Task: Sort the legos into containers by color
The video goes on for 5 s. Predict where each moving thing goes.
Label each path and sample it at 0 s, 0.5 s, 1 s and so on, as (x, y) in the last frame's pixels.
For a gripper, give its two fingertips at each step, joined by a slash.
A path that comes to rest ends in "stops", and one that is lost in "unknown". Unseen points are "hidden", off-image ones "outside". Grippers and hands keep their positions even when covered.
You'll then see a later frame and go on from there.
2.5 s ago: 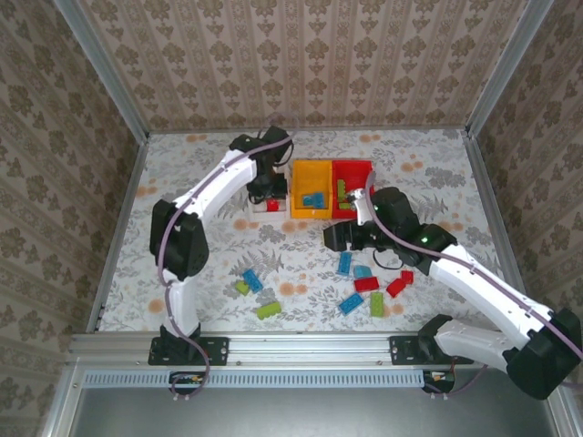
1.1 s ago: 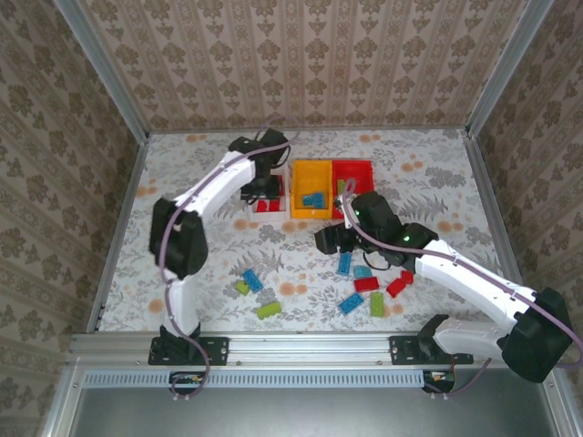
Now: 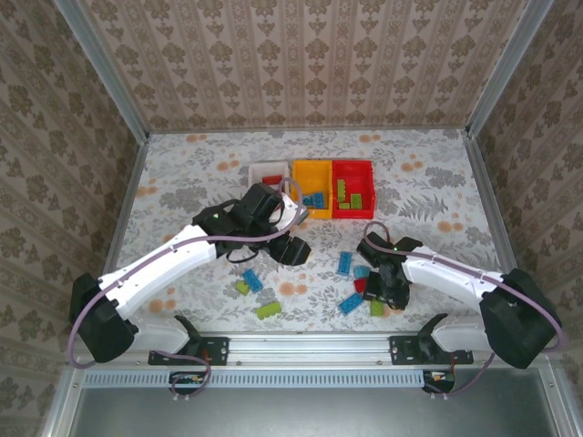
long green lego brick: (376, 304) (376, 302) (368, 264) (353, 198) (351, 184) hidden hidden hidden (351, 187) stops
long red lego brick: (366, 284) (366, 283) (366, 282) (366, 281) (366, 281) (366, 281) (366, 281) (366, 281) (366, 281) (366, 277) (361, 257)
light blue rounded lego brick: (363, 272) (362, 271) (362, 269) (362, 269) (362, 269) (362, 269) (360, 270) (359, 271) (357, 271) (357, 268) (356, 262)
robot's left gripper: (292, 244)/(307, 254) (295, 245)/(309, 256) (297, 232)/(312, 242) (305, 195)/(323, 204) (310, 197)/(328, 205) (332, 220)/(346, 232) (374, 257)/(384, 276) (373, 264)/(382, 284) (369, 270)/(378, 288) (370, 272)/(375, 283) (372, 255)/(377, 264)
robot's right gripper: (371, 300)/(391, 305) (372, 300)/(384, 304) (367, 264)/(376, 267) (350, 181)/(358, 183) (345, 176)/(359, 180) (352, 162)/(369, 167) (416, 210)/(437, 222) (440, 229)/(467, 245) (440, 232)/(467, 249) (439, 233)/(464, 249) (433, 228)/(457, 242)

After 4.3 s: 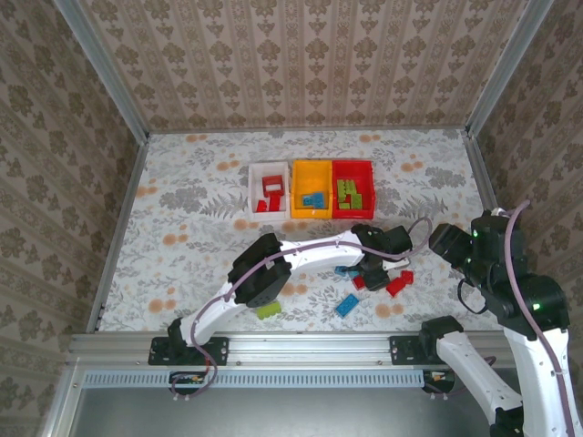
long red lego brick: (365, 280) (366, 272) (344, 218) (269, 191) (271, 194) (271, 195) (271, 196) (271, 196) (271, 196) (271, 196) hidden
long green lego brick: (268, 310) (268, 310) (268, 310) (268, 310) (268, 310) (268, 310) (268, 310) (268, 310) (269, 310) (279, 279) hidden
robot's left gripper: (369, 271)/(375, 284) (370, 269)/(374, 278) (351, 206)/(359, 212) (262, 178)/(271, 179) (257, 186)/(269, 187) (259, 186)/(276, 186) (222, 196)/(244, 190) (198, 259)/(220, 250) (192, 269)/(214, 259) (204, 260)/(224, 252) (271, 215)/(290, 216)
robot's right gripper: (439, 233)/(466, 249) (438, 232)/(462, 247) (422, 215)/(446, 226) (337, 200)/(359, 202) (318, 196)/(340, 198) (327, 204)/(349, 205) (282, 294)/(295, 271) (278, 319)/(280, 291) (268, 318)/(267, 298) (271, 291)/(272, 283) (332, 196)/(339, 193)

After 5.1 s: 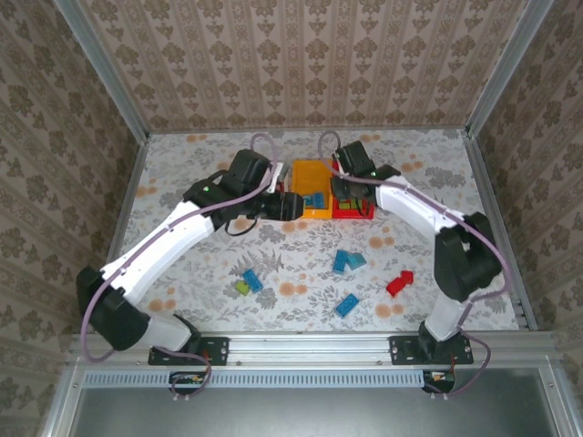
long blue lego brick: (340, 261) (340, 261) (340, 261) hidden hidden hidden hidden hidden hidden (313, 192) (313, 193)
robot's left gripper: (280, 207)/(300, 208) (300, 193)/(319, 196) (299, 197)/(318, 201) (322, 250)/(339, 265) (329, 259)/(348, 277) (333, 262)/(344, 272) (319, 252)/(327, 258) (301, 181)/(310, 183) (306, 188)/(315, 188) (303, 187)/(321, 186) (302, 183)/(325, 183)
robot's right gripper: (338, 187)/(345, 186) (351, 179)/(360, 178) (346, 176)/(362, 175) (365, 179)/(390, 182) (384, 213)/(411, 220) (388, 216)/(414, 224) (386, 213)/(411, 221) (356, 193)/(379, 199) (351, 190)/(373, 196) (352, 190)/(375, 196) (373, 209)/(395, 220)

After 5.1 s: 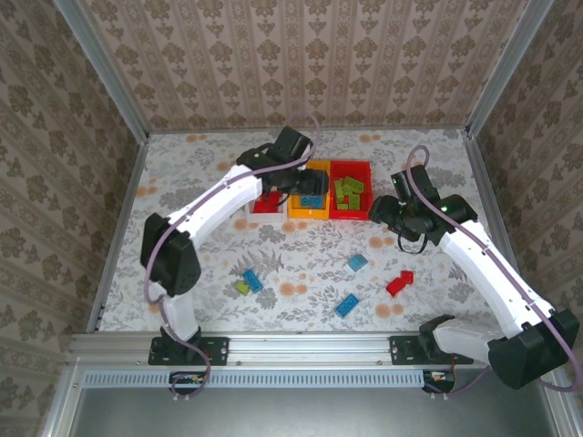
long blue lego brick: (252, 280) (252, 280) (252, 280) (252, 280) hidden hidden hidden hidden hidden (302, 186) (301, 186)
robot's left gripper: (300, 187)/(323, 188) (282, 235)/(304, 242) (250, 246)/(275, 250) (182, 269)/(209, 260) (169, 279)/(196, 268) (170, 277)/(196, 266) (173, 275)/(198, 264) (196, 258)/(222, 251) (226, 236)/(251, 233) (238, 234)/(263, 234) (296, 224)/(319, 232)
robot's right gripper: (376, 214)/(397, 225) (369, 222)/(390, 232) (324, 248)/(348, 247) (266, 304)/(278, 289) (253, 309)/(264, 297) (250, 295)/(265, 280) (252, 287)/(261, 278) (281, 228)/(290, 224) (298, 186)/(307, 184) (297, 185)/(313, 184) (346, 178)/(366, 179)

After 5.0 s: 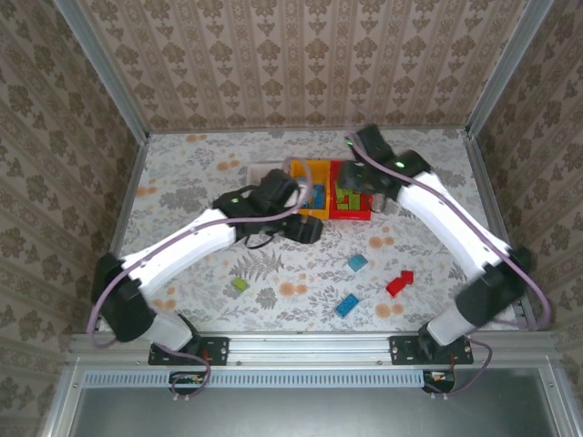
red lego brick: (395, 287) (395, 287) (395, 287) hidden hidden hidden hidden (262, 186) stops
robot's left gripper: (294, 223)/(317, 232) (372, 258)/(389, 277) (393, 268)/(409, 292) (387, 282)/(396, 295) (377, 276)/(384, 284) (284, 186)/(294, 187) (257, 182)/(266, 182) (253, 183)/(270, 183) (242, 170)/(262, 167) (176, 242)/(200, 231) (163, 277)/(185, 267)
robot's right gripper: (344, 177)/(364, 179) (423, 202)/(453, 216) (440, 193)/(474, 210) (441, 195)/(474, 212) (430, 197)/(461, 210) (349, 194)/(375, 197) (309, 204)/(333, 205) (307, 206)/(331, 206) (285, 242)/(307, 231) (241, 303)/(256, 280) (241, 295)/(250, 281)

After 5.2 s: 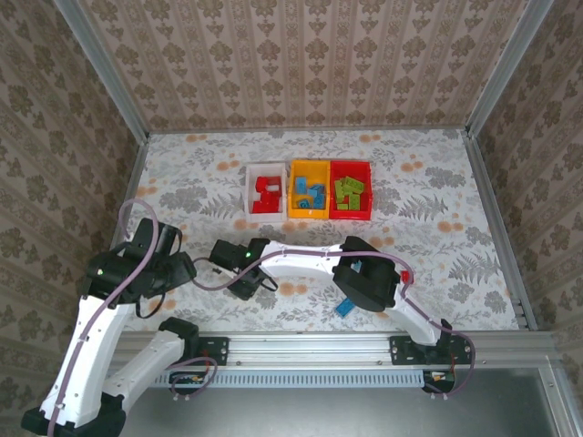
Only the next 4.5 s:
robot's left gripper: (164, 280)/(186, 269) (185, 248)/(208, 236) (249, 183)/(269, 173) (296, 202)/(317, 200) (306, 205)/(326, 208) (347, 234)/(366, 246) (395, 265)/(412, 287) (396, 265)/(407, 290) (404, 269)/(411, 286) (404, 270)/(408, 280)
robot's right gripper: (243, 291)/(248, 282) (257, 279)/(262, 273) (329, 212)/(336, 211) (349, 195)/(356, 196) (346, 195)/(360, 196) (398, 176)/(419, 183) (443, 197)/(472, 214) (445, 206)/(474, 222) (441, 206)/(469, 222) (437, 207)/(464, 221)

